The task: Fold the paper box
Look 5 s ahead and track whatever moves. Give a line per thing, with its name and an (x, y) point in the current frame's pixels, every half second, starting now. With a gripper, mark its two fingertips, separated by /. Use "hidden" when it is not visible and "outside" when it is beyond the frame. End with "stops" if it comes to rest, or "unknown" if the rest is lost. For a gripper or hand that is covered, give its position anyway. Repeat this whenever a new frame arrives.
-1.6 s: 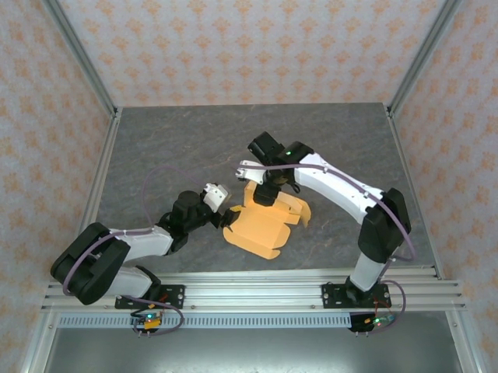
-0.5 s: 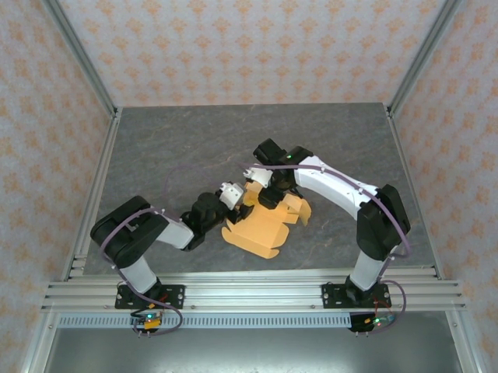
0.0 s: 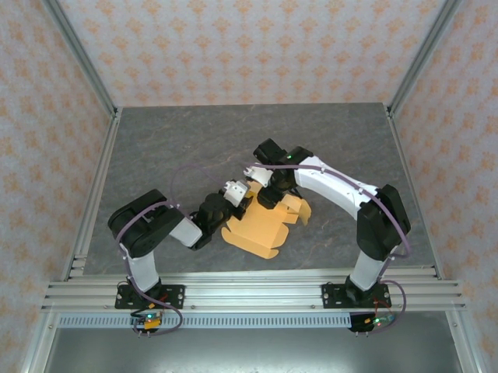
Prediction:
orange paper box: (264, 221) (260, 218) (254, 213) (246, 204) (244, 204) (244, 202) (240, 196) stops
robot's left gripper: (246, 188)/(251, 192) (246, 187)/(247, 187) (239, 183)/(240, 183) (225, 175)/(226, 176) (229, 177)/(230, 177) (229, 176)/(229, 176) (224, 174)/(225, 174) (220, 178)/(221, 178) (217, 179)/(218, 179) stops
robot's right gripper: (266, 203)/(273, 192) (262, 205)/(272, 193) (277, 200)/(292, 183) (301, 200)/(315, 188) (285, 197)/(293, 183) (271, 195)/(277, 186) (261, 184)/(268, 176) (256, 172)/(264, 169) (257, 168)/(263, 169) (251, 169)/(261, 168) (244, 179)/(261, 171)

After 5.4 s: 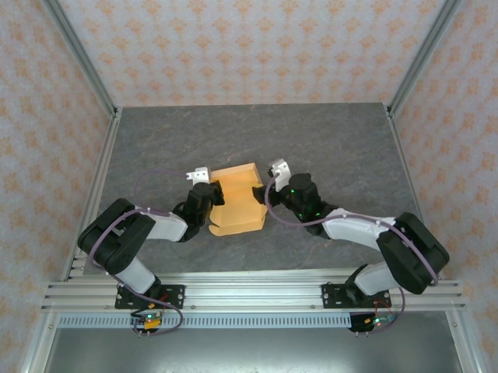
robot's right gripper: (254, 184)/(269, 174) (261, 188)/(276, 175) (262, 199)/(271, 182) (254, 183)/(266, 173) (250, 167)/(260, 162) (250, 162)/(255, 160) (253, 160)/(260, 158) (251, 168)/(267, 160) (260, 185)/(274, 172) (259, 188)/(271, 175) (263, 206)/(272, 189)

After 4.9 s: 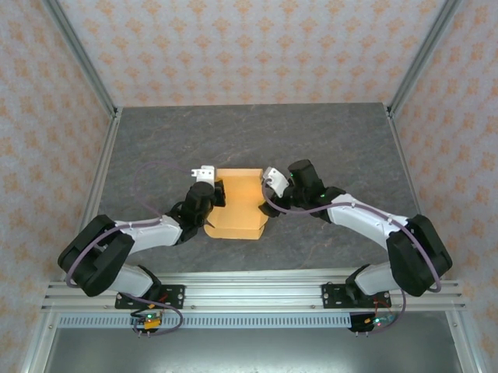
orange paper box: (237, 203) (242, 204) (247, 206) (246, 209) (245, 211) (244, 208) (242, 205) (234, 194) (226, 191) (224, 187) (238, 182)
robot's left gripper: (218, 180)/(218, 180) (228, 179)/(229, 179) (231, 178)/(232, 179) (231, 179)/(232, 180) (234, 181)/(235, 182) (233, 184)/(233, 184) (230, 181)/(230, 181) (206, 186)/(207, 186) (197, 194)/(198, 194) (195, 195)/(196, 195) (189, 208)/(205, 188)
robot's right gripper: (260, 204)/(270, 187) (265, 206)/(275, 189) (269, 198)/(275, 189) (265, 202)/(274, 189) (266, 202)/(273, 191) (265, 198)/(272, 191) (268, 192)/(280, 183) (295, 186)/(307, 193) (260, 187)/(270, 198) (241, 198)/(249, 204) (248, 205)/(248, 205)

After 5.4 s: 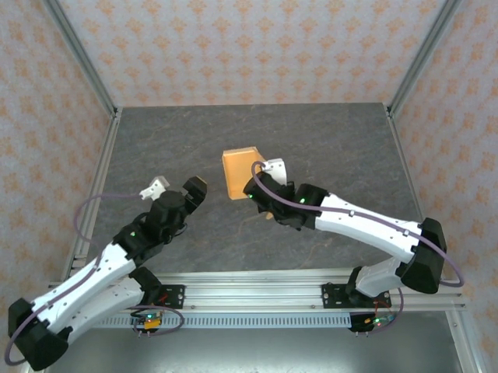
orange paper box: (250, 179) (255, 213) (261, 212) (260, 211) (258, 210) (257, 209) (254, 210) (251, 214) (248, 214) (242, 211) (237, 208)
robot's left gripper: (182, 201)/(200, 182) (185, 197)/(208, 187) (192, 200)/(215, 198) (211, 199)/(232, 204) (230, 183)/(246, 190) (232, 192)/(240, 194) (234, 194)/(238, 195) (228, 199)/(232, 199) (228, 204)/(232, 203) (215, 211)/(220, 210) (211, 214)/(217, 213)
robot's right gripper: (271, 189)/(271, 189) (277, 192)/(277, 192) (267, 191)/(269, 177) (293, 198)/(312, 190) (281, 201)/(299, 196) (277, 193)/(286, 192) (273, 195)/(281, 196) (269, 206)/(277, 207) (266, 207)/(273, 209) (270, 210)/(284, 213) (271, 192)/(290, 202)

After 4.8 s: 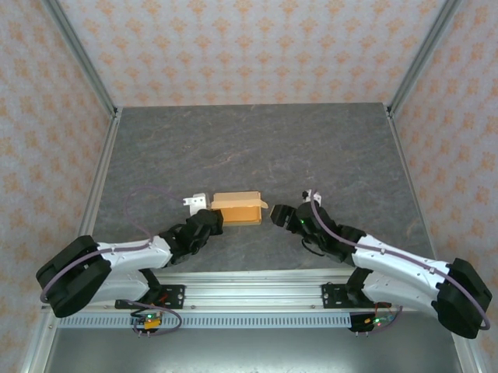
orange paper box: (237, 208) (237, 208) (248, 172) (257, 169) (258, 171) (258, 175) (260, 178) (262, 181) (255, 191) stops
robot's left gripper: (212, 212)/(218, 211) (209, 214)/(222, 213) (191, 209)/(212, 207) (190, 201)/(213, 198) (191, 201)/(216, 198) (192, 202)/(216, 197) (200, 199)/(222, 192) (215, 190)/(233, 182) (214, 200)/(227, 192) (227, 205)/(238, 200) (243, 219)/(253, 213)
robot's right gripper: (276, 209)/(294, 215) (255, 180)/(277, 189) (259, 202)/(283, 204) (265, 184)/(292, 187) (265, 156)/(292, 159) (265, 169)/(292, 168) (267, 158)/(294, 163) (262, 170)/(287, 168) (250, 179)/(273, 170) (268, 168)/(292, 178) (266, 185)/(286, 189)

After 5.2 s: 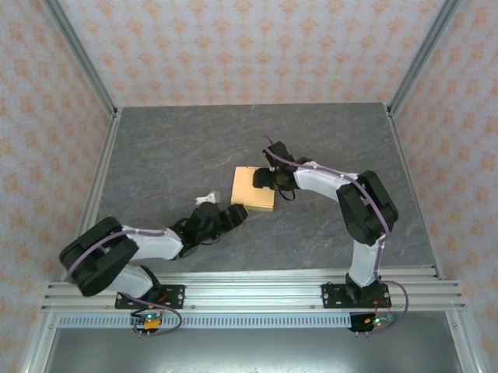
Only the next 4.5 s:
orange paper box: (254, 189) (240, 192) (241, 197) (239, 199) (240, 203) (245, 200) (246, 197) stops
robot's left gripper: (232, 218)/(245, 210) (193, 207)/(212, 196) (194, 191)/(216, 184) (207, 181)/(226, 180) (209, 194)/(225, 191) (208, 204)/(225, 199) (207, 206)/(224, 202) (209, 207)/(224, 204) (215, 204)/(225, 202) (214, 207)/(220, 204)
robot's right gripper: (258, 182)/(276, 183) (240, 184)/(253, 174) (249, 181)/(267, 167) (257, 204)/(276, 210) (252, 204)/(263, 217) (256, 183)/(270, 191) (262, 189)/(279, 195) (266, 202)/(281, 206) (265, 205)/(280, 207) (275, 188)/(292, 195)

